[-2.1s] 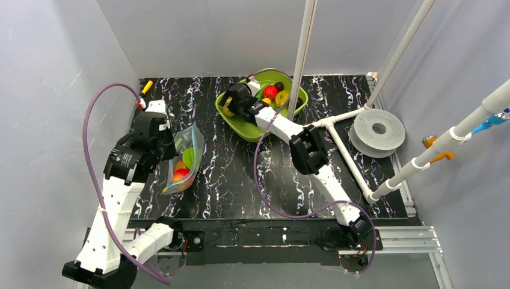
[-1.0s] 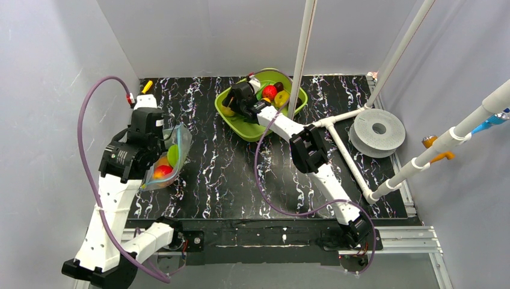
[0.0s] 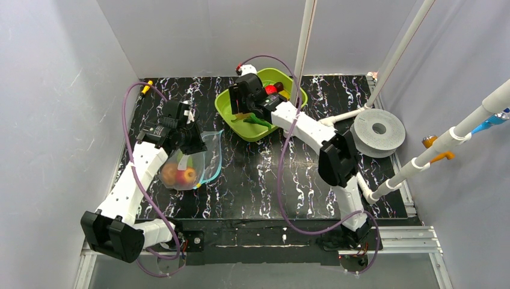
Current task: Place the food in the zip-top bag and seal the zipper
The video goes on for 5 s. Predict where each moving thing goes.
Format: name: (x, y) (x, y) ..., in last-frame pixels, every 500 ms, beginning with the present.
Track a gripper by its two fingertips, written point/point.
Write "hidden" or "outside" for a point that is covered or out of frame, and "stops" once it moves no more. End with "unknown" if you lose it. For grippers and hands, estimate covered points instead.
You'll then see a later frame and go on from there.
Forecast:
clear zip-top bag: (191, 161) (196, 158) (202, 157) (207, 157) (209, 157) (203, 155) (188, 150) (189, 157) (192, 161) stops
yellow apple: (241, 112) (246, 121) (231, 133) (221, 144) (214, 150) (202, 148) (187, 141) (192, 151) (197, 157) stops
red apple: (187, 176) (194, 173) (199, 172) (204, 171) (206, 171) (202, 167) (189, 160) (188, 168) (190, 173) stops
orange-brown round fruit: (171, 173) (178, 175) (185, 176) (192, 177) (195, 179) (191, 176) (177, 170) (175, 177) (176, 182) stops
light green leaf-shaped food: (186, 163) (194, 160) (199, 158) (203, 158) (204, 159) (196, 158) (179, 153) (182, 159) (186, 161) stops
robot's left gripper: (207, 148)/(207, 148) (209, 142)/(209, 142) (210, 136)/(210, 136) (208, 138)/(208, 138) (207, 138)/(207, 138) (200, 140)/(200, 140) (169, 133)/(169, 133) (184, 144)/(184, 144) (187, 142)/(187, 142) stops
robot's right gripper: (233, 106)/(249, 103) (234, 118)/(251, 111) (213, 137)/(227, 129) (211, 143)/(226, 135) (211, 141)/(230, 132) (219, 128)/(239, 117) (228, 114)/(251, 103) (239, 111)/(260, 102) (248, 114)/(267, 105) (248, 118)/(263, 111) (252, 119)/(261, 114)

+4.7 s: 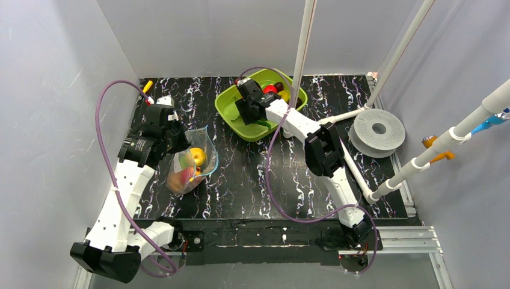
clear zip-top bag: (192, 161) (193, 161) (193, 161) (191, 161) (192, 161) (195, 161) (199, 162) (200, 162) (203, 161) stops
yellow apple: (197, 156) (197, 156) (197, 156) (196, 156) (196, 156) (199, 157) (202, 158) (203, 158) (206, 157) stops
long green chili pepper: (253, 121) (253, 121) (253, 121) (253, 121) (254, 121) (258, 125) (255, 149) (258, 162) (235, 148) (221, 146) (221, 152)
red apple: (190, 173) (190, 173) (190, 173) (189, 173) (189, 173) (190, 175) (195, 178) (196, 177) (200, 176) stops
orange-brown round fruit: (176, 182) (176, 182) (176, 182) (176, 182) (176, 182) (177, 182) (179, 181) (180, 180) (184, 180) stops
light green leaf-shaped food: (186, 160) (186, 160) (186, 160) (186, 160) (186, 160) (190, 159) (190, 162) (190, 162) (194, 162) stops
robot's left gripper: (187, 141)/(187, 141) (188, 142)/(188, 142) (188, 142)/(188, 142) (189, 143)/(189, 143) (189, 144)/(189, 144) (199, 142)/(199, 142) (208, 146)/(208, 146) (210, 145)/(210, 145) stops
robot's right gripper: (249, 119)/(263, 112) (252, 119)/(261, 114) (253, 118)/(260, 113) (254, 119)/(259, 116) (254, 117)/(258, 115) (249, 126)/(253, 125) (258, 153)/(262, 152) (249, 165)/(253, 165) (225, 146)/(229, 147) (219, 146)/(232, 145) (233, 156)/(239, 155)

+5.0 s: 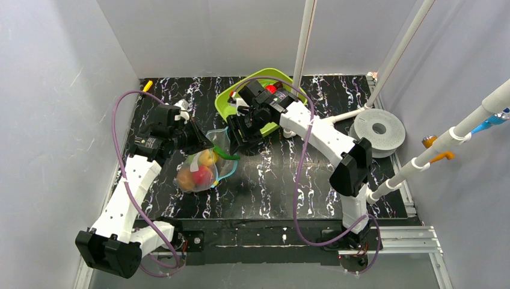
clear zip-top bag: (206, 161) (205, 161) (205, 162) (208, 163) (210, 163) (210, 161) (209, 157) (207, 155) (207, 151) (212, 142) (213, 142)
yellow apple: (207, 158) (207, 158) (208, 159) (209, 157) (210, 156) (211, 154) (212, 152) (213, 151) (210, 147) (222, 143) (222, 142)
long green chili pepper: (221, 152) (216, 152) (215, 152) (216, 157) (214, 157) (212, 156) (211, 155) (209, 154) (206, 151) (210, 141) (211, 141)
red apple: (202, 176) (202, 176) (202, 176) (205, 173) (208, 169) (209, 167) (208, 167) (208, 169) (212, 165) (224, 155) (225, 156)
orange-brown round fruit: (186, 180) (186, 180) (186, 180) (188, 176) (192, 170) (193, 168) (194, 169) (195, 174) (204, 176) (227, 167) (233, 166)
light green leaf-shaped food: (196, 162) (196, 162) (196, 162) (199, 161) (201, 159) (202, 157) (201, 156) (199, 156) (199, 156) (213, 152) (216, 154)
robot's left gripper: (213, 144)/(213, 144) (213, 144)/(213, 144) (213, 144)/(213, 144) (216, 143)/(216, 143) (218, 142)/(218, 142) (215, 139)/(215, 139) (211, 138)/(211, 138) (206, 140)/(206, 140) (194, 134)/(194, 134) (194, 134)/(194, 134) (187, 133)/(187, 133)
robot's right gripper: (230, 154)/(240, 152) (230, 161)/(236, 159) (224, 162)/(228, 161) (217, 158)/(217, 158) (215, 158)/(216, 158) (216, 160)/(220, 159) (217, 157)/(228, 154) (224, 139)/(238, 134) (226, 117)/(245, 111) (217, 148)/(222, 147) (212, 130)/(212, 130)

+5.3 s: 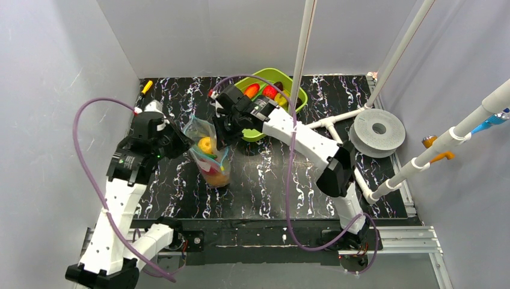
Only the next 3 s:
orange-brown round fruit: (216, 177) (208, 180) stops
robot's right gripper: (217, 149)/(217, 149) (210, 136)/(216, 133) (206, 146)/(222, 138) (209, 160)/(215, 157) (206, 159)/(222, 151) (211, 144)/(217, 140) (202, 154)/(210, 149)

